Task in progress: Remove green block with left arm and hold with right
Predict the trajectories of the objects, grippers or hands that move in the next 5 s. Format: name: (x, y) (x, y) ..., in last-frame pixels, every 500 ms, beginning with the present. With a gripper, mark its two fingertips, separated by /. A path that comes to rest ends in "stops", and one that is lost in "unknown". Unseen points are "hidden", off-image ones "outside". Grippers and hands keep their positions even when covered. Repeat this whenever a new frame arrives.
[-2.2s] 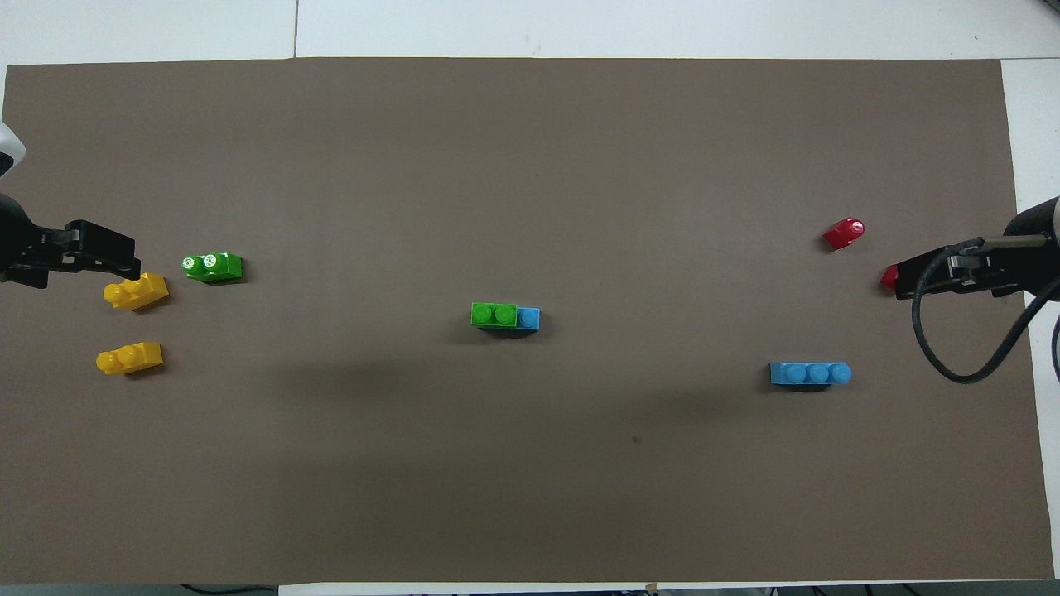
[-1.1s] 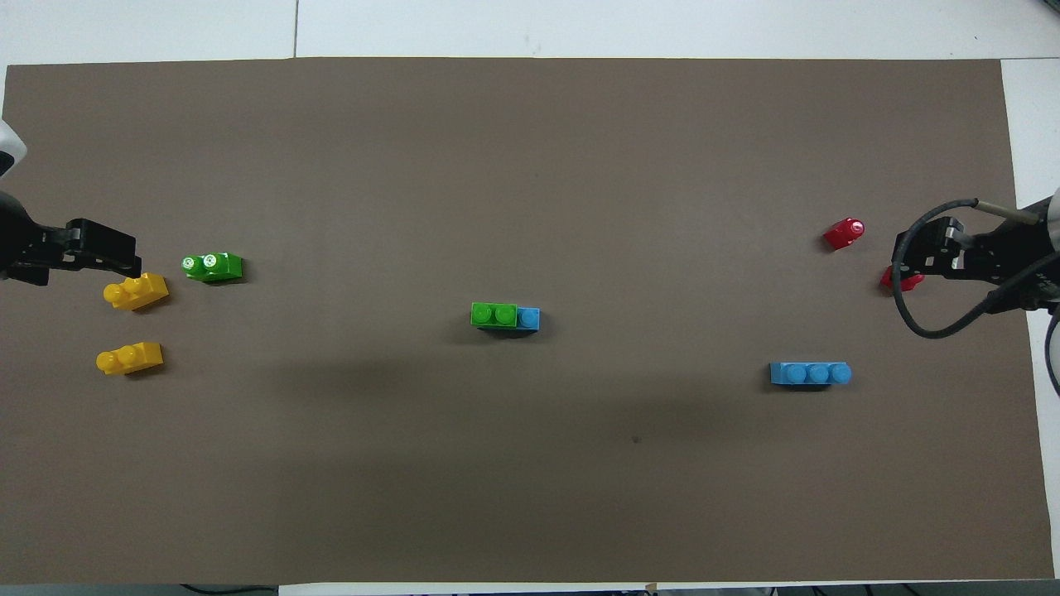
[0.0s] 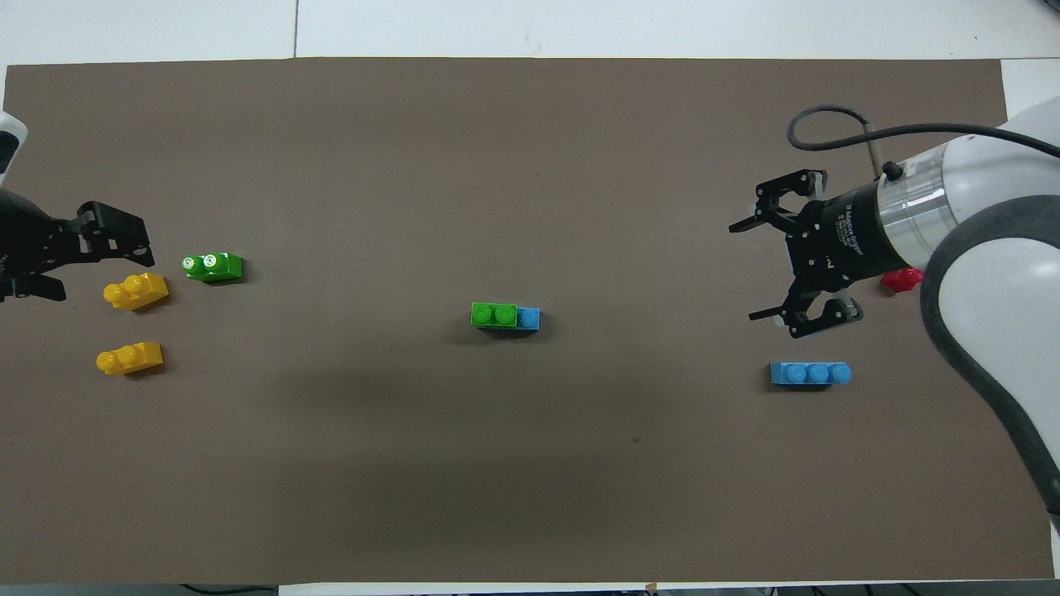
robot's left gripper: (143, 257)/(60, 290) (189, 255)/(123, 314) (226, 240)/(194, 316) (285, 230)/(284, 309) (347, 242)/(354, 313) (398, 246)/(411, 312) (435, 248)/(449, 310) (460, 266)/(472, 327) (467, 274)/(478, 334) (470, 274)/(481, 333) (478, 283)/(488, 341)
robot's right gripper: (751, 311)/(732, 232) (672, 309)/(659, 236) (600, 319)/(591, 251) (574, 325)/(570, 260) (555, 333)/(552, 271) (546, 338)/(543, 278) (535, 339)/(534, 281) (530, 339)/(529, 282) (526, 329)/(527, 288) (517, 319)/(519, 298) (518, 318)/(519, 297)

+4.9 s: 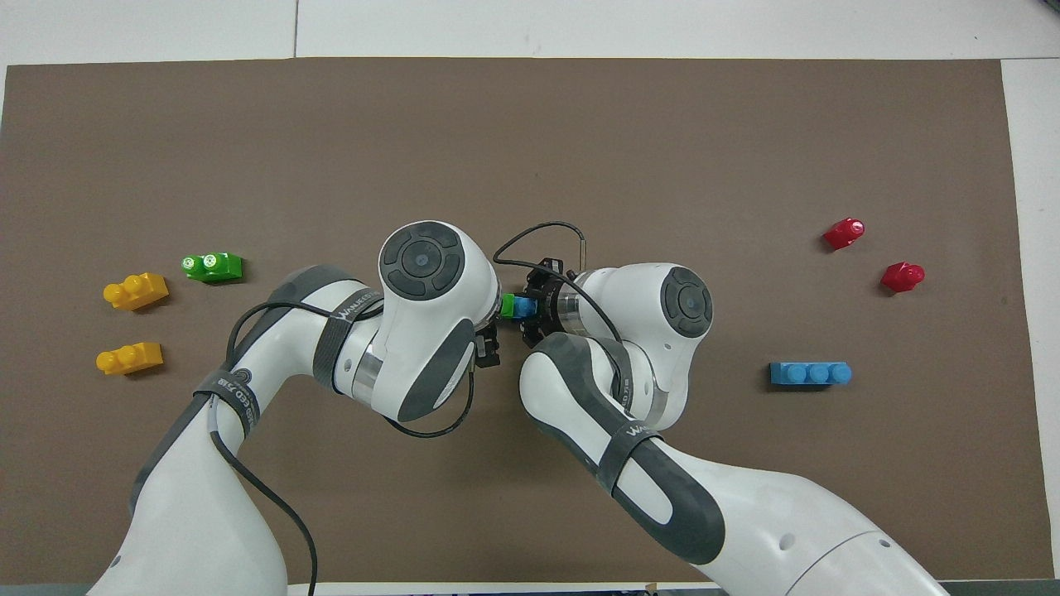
green block: (492, 305) (492, 305) (492, 305) (465, 289) (365, 289) (239, 339) (193, 367) (191, 373) (198, 370) (209, 372) (209, 372)
long blue block: (503, 308) (503, 308) (503, 308) (503, 306) (528, 281) (620, 243) (729, 247) (773, 268) (770, 281) (768, 290) (765, 291)
robot's left gripper: (478, 282)/(488, 341) (481, 290)/(490, 344) (481, 292)/(485, 316) (454, 264)/(457, 288) (356, 290)/(347, 316) (240, 319)/(219, 338) (210, 357)/(185, 365) (201, 358)/(177, 362) (216, 359)/(193, 363) (223, 361)/(198, 365) (227, 348)/(165, 357)
robot's right gripper: (518, 318)/(519, 297) (518, 318)/(519, 297) (518, 318)/(519, 297) (516, 314)/(517, 293) (523, 305)/(524, 284) (623, 247)/(622, 224) (764, 258)/(761, 235) (780, 281)/(778, 259) (776, 298)/(772, 277) stops

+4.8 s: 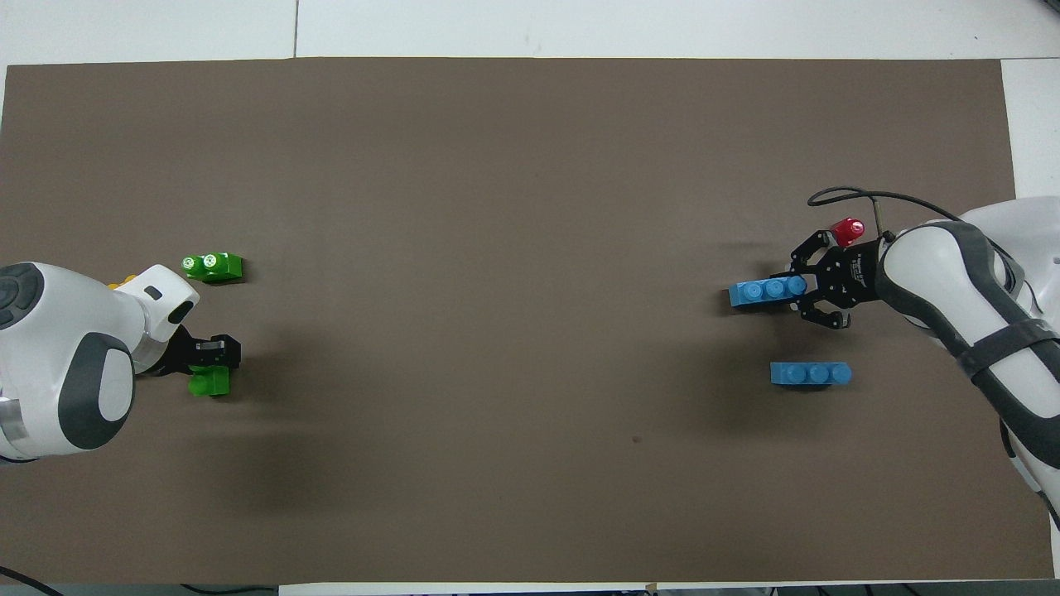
robot's left gripper: (234, 356)/(181, 364) (183, 332)/(113, 343) (135, 308)/(53, 318) (98, 287)/(8, 298) (121, 254)/(34, 262) (135, 252)/(48, 259) (130, 272)/(43, 278) (131, 274)/(43, 281) (131, 268)/(42, 273) (171, 267)/(83, 263) (165, 259)/(76, 256)
robot's right gripper: (775, 301)/(771, 280) (771, 301)/(767, 277) (783, 295)/(773, 241) (808, 276)/(796, 216) (884, 247)/(846, 183) (945, 239)/(876, 209) (1008, 268)/(924, 259) (1008, 276)/(924, 268) (1012, 277)/(928, 269) (1024, 274)/(937, 270) (1023, 274)/(937, 270)

